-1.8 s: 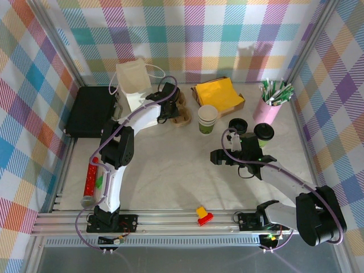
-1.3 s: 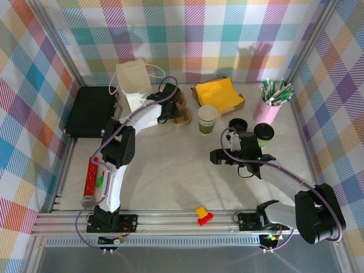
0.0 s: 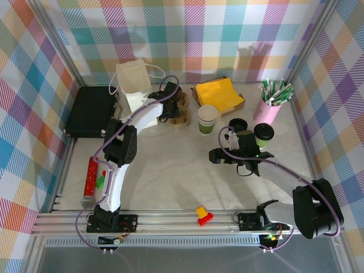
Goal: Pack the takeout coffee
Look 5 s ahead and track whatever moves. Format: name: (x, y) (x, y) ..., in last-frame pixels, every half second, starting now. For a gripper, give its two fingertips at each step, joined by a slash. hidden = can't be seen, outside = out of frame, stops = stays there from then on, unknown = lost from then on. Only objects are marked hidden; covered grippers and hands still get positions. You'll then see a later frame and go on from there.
brown pulp cup carrier: (179, 108) (180, 108) (181, 109) (181, 111) (178, 113) (176, 109) (177, 100) (177, 119) (177, 139) (176, 142) (176, 143)
stack of pulp cup carriers: (179, 110) (180, 110) (181, 111) (181, 113) (178, 115) (174, 116) stops
robot's left gripper: (169, 114)/(171, 114) (170, 114)/(171, 114) (172, 114)/(172, 113) (175, 111)/(175, 111) (174, 114)/(174, 113) (173, 108)/(173, 108) (168, 99)/(168, 99) (167, 124)/(167, 124) (167, 137)/(167, 137) stops
robot's right gripper: (210, 155)/(224, 154) (210, 156)/(224, 154) (210, 156)/(224, 154) (210, 156)/(224, 154) (210, 156)/(224, 154) (209, 156)/(224, 154) (212, 143)/(227, 139) (200, 133)/(213, 121) (180, 150)/(192, 133) (179, 147)/(191, 130) (177, 147)/(186, 135)

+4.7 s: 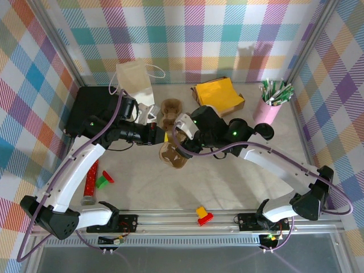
brown pulp cup carrier: (175, 143) (176, 142) (176, 142) (186, 149) (192, 152) (198, 158) (201, 159) (208, 154) (200, 148) (193, 142) (189, 140)
white printed paper bag: (138, 94) (138, 94) (138, 94) (138, 94) (138, 94) (136, 94) (134, 106) (148, 136) (166, 144) (184, 153) (192, 155)
robot's left gripper: (168, 139)/(168, 139) (168, 139)/(168, 139) (165, 137)/(170, 137) (120, 105)/(134, 100) (116, 90)/(127, 86) (120, 90)/(120, 90) (118, 98)/(118, 98) (128, 126)/(129, 126) (151, 144)/(151, 144) (167, 143)/(167, 143) (172, 141)/(172, 141)
robot's right gripper: (178, 148)/(188, 133) (177, 146)/(185, 135) (179, 144)/(185, 136) (186, 150)/(192, 142) (192, 152)/(199, 145) (197, 156)/(204, 148) (200, 157)/(206, 149) (208, 151)/(215, 144) (219, 141)/(227, 133) (195, 142)/(201, 135) (186, 142)/(192, 137)

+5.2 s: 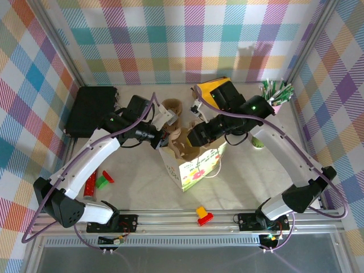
brown pulp cup carrier: (188, 140) (191, 144) (191, 142) (193, 139) (194, 139) (195, 139) (194, 142) (193, 145) (193, 148) (192, 150) (193, 152)
robot's left gripper: (173, 140)/(173, 140) (174, 140)/(174, 140) (175, 140)/(175, 141) (175, 139)/(176, 142) (170, 134)/(173, 138) (171, 133)/(174, 137) (172, 134)/(175, 138) (173, 135)/(177, 139) (173, 133)/(178, 138) (170, 131)/(177, 137) (169, 130)/(177, 137)
robot's right gripper: (188, 143)/(194, 140) (191, 147)/(198, 143) (192, 144)/(198, 142) (194, 143)/(201, 141) (196, 142)/(203, 141) (198, 141)/(204, 137) (196, 143)/(203, 138) (195, 146)/(201, 140) (195, 145)/(202, 139) (193, 148)/(200, 141) (191, 151)/(200, 141)

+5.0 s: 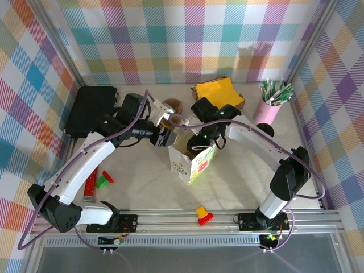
robot's left gripper: (169, 130)/(177, 137) (168, 130)/(176, 137) (167, 125)/(175, 130) (189, 124)/(196, 129) (195, 135)/(200, 138) (196, 144)/(199, 146) (195, 153)/(196, 154) (195, 159)/(196, 160) (193, 166)/(193, 167) (192, 170)/(192, 170) (190, 170)/(190, 170)
robot's right gripper: (191, 151)/(200, 141) (189, 140)/(199, 129) (196, 146)/(206, 136) (211, 139)/(226, 138) (210, 135)/(222, 139) (212, 139)/(221, 143) stops

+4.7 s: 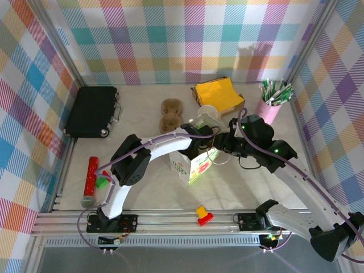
robot's left gripper: (192, 169)/(192, 169) (190, 171)/(191, 171) (191, 170)/(191, 170) (198, 159)/(199, 159) (201, 159)/(201, 159) (200, 161)/(200, 161) (203, 154)/(203, 155) (206, 150)/(207, 150) (202, 139)/(204, 139) (179, 128)/(183, 129) (167, 130)/(171, 132)
robot's right gripper: (214, 141)/(221, 144) (214, 141)/(222, 144) (214, 142)/(221, 144) (214, 142)/(221, 144) (215, 143)/(222, 145) (215, 143)/(222, 145) (215, 142)/(222, 144) (217, 142)/(224, 144) (216, 132)/(228, 136) (210, 124)/(222, 129) (212, 126)/(215, 127)

